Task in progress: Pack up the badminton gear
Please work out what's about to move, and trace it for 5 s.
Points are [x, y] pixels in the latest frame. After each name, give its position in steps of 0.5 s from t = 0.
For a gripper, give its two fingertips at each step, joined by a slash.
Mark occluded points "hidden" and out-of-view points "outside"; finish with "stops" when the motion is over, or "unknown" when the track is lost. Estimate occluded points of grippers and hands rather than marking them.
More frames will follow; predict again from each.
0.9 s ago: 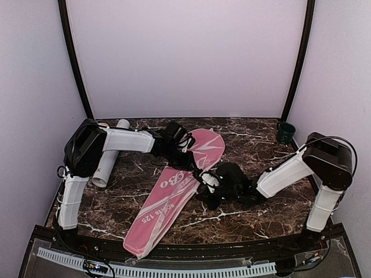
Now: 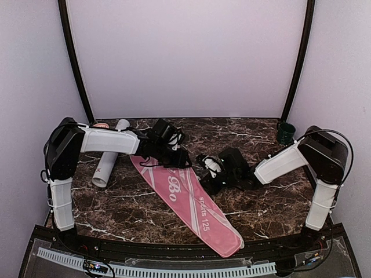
pink racket bag: [181, 190] [180, 193] [178, 194] [178, 194] [178, 194] [174, 189] [162, 178] [159, 174] [160, 173] stops
robot's left gripper: [180, 165]/[190, 165] [179, 167]/[189, 165] [175, 162]/[185, 161] [179, 169]/[190, 168] [184, 171]/[187, 171] [180, 165]/[180, 165] [166, 154]/[166, 154] [162, 148]/[162, 148] [167, 146]/[167, 146] [173, 146]/[174, 146] [168, 146]/[175, 149]
robot's right gripper: [199, 183]/[199, 183] [195, 187]/[195, 186] [193, 187]/[193, 187] [193, 186]/[193, 186] [192, 186]/[192, 186] [194, 192]/[194, 192] [198, 207]/[198, 207] [205, 231]/[205, 230] [202, 239]/[203, 238] [189, 239]/[195, 227] [190, 234]/[199, 214]

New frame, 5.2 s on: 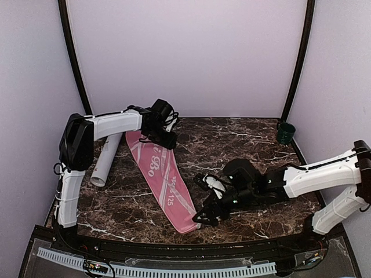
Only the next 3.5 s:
robot's left gripper: [166, 143]/[175, 147] [152, 158]/[159, 159] [158, 168]/[167, 167] [175, 161]/[176, 161] [187, 165]/[197, 167] [170, 138]/[191, 144] [114, 125]/[136, 123] [114, 149]/[135, 146]
robot's right gripper: [194, 220]/[204, 205] [191, 193]/[197, 190] [187, 203]/[191, 201] [171, 207]/[176, 205] [203, 190]/[215, 188] [216, 155]/[233, 153] [248, 124]/[265, 129] [250, 140]/[267, 145]

